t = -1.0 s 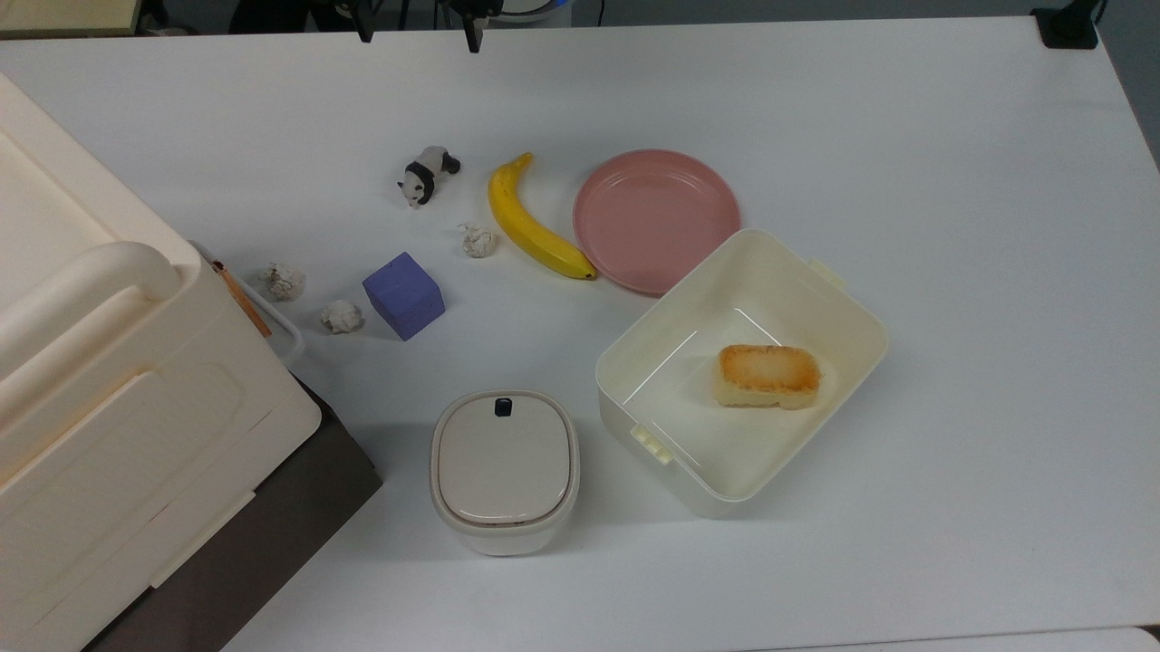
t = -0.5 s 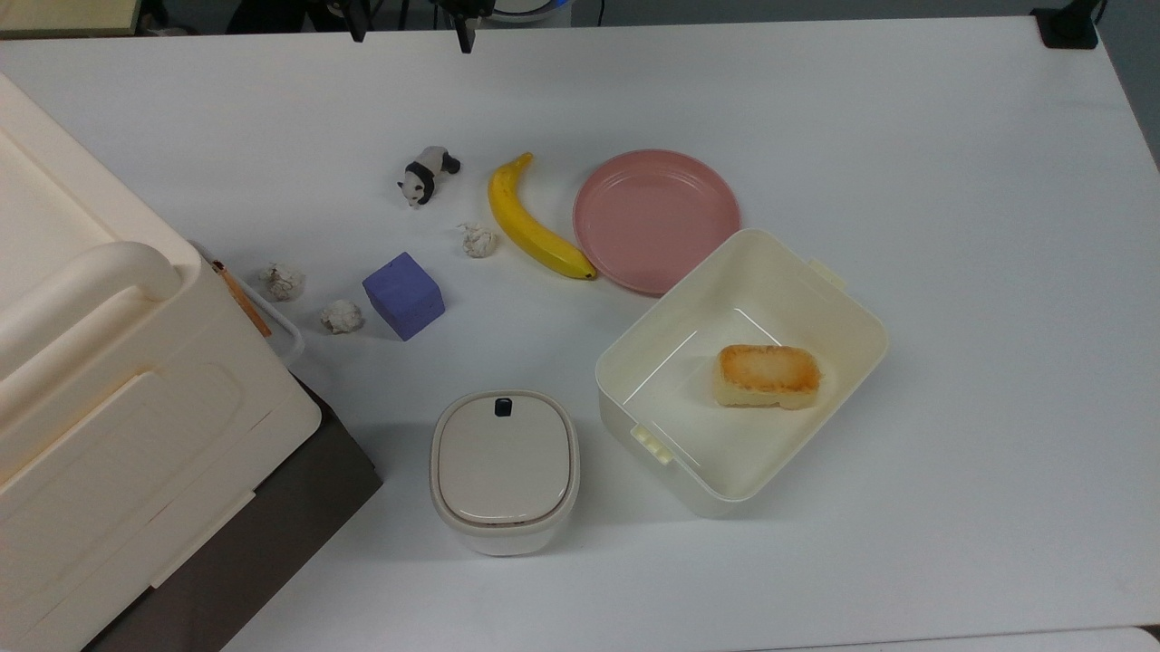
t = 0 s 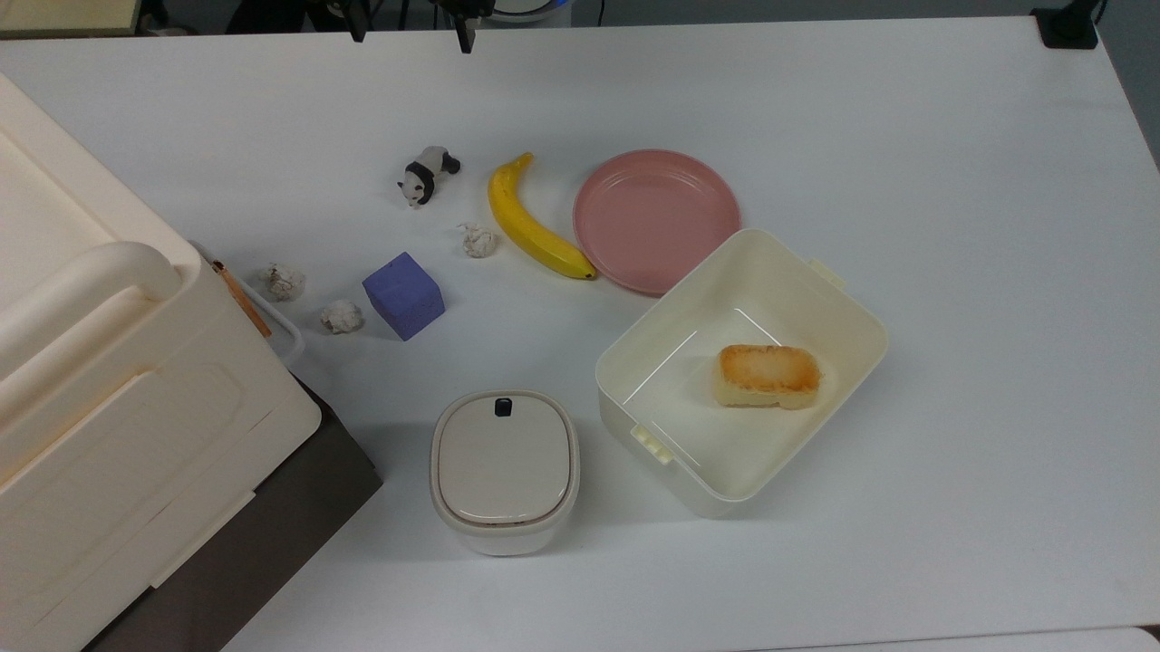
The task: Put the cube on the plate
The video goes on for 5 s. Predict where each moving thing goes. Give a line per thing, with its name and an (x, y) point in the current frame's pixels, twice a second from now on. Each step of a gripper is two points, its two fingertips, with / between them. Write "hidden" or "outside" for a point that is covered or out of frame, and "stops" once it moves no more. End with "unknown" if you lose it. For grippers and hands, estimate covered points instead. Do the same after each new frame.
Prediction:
gripper: (366, 41)/(462, 50) (364, 34)/(460, 42) (359, 24)/(456, 32) (358, 22)/(454, 31) (354, 21)/(450, 31) (356, 22)/(454, 24) (337, 42)/(435, 48) (318, 104)/(415, 115) (325, 199)/(416, 208) (356, 231)/(440, 240) (372, 260)/(445, 291)

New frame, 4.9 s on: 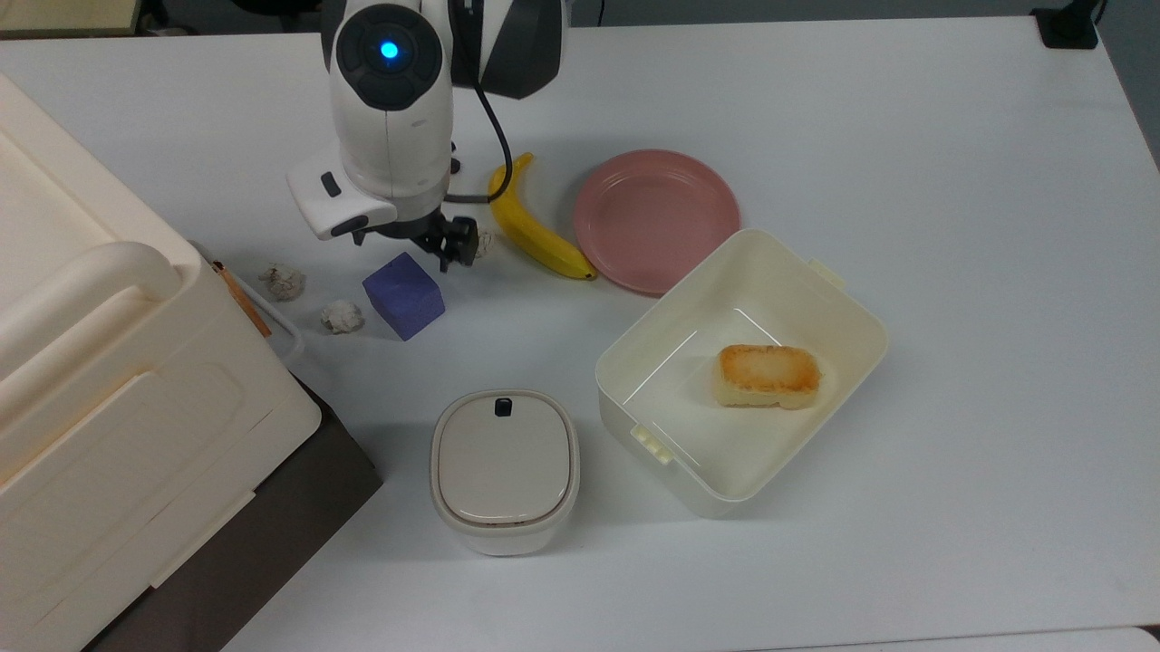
purple cube: (404, 295) (404, 295) (393, 292) (383, 287) (464, 238) (597, 180) (646, 172) (674, 185) (685, 192) stops
gripper: (368, 248)/(445, 272) (381, 268)/(442, 312) (388, 275)/(432, 313) (387, 280)/(419, 310) (444, 231)/(485, 257) (588, 162)/(632, 184) (649, 141)/(697, 166) (632, 131)/(701, 170) (517, 81)/(594, 125) outside/(456, 14) outside

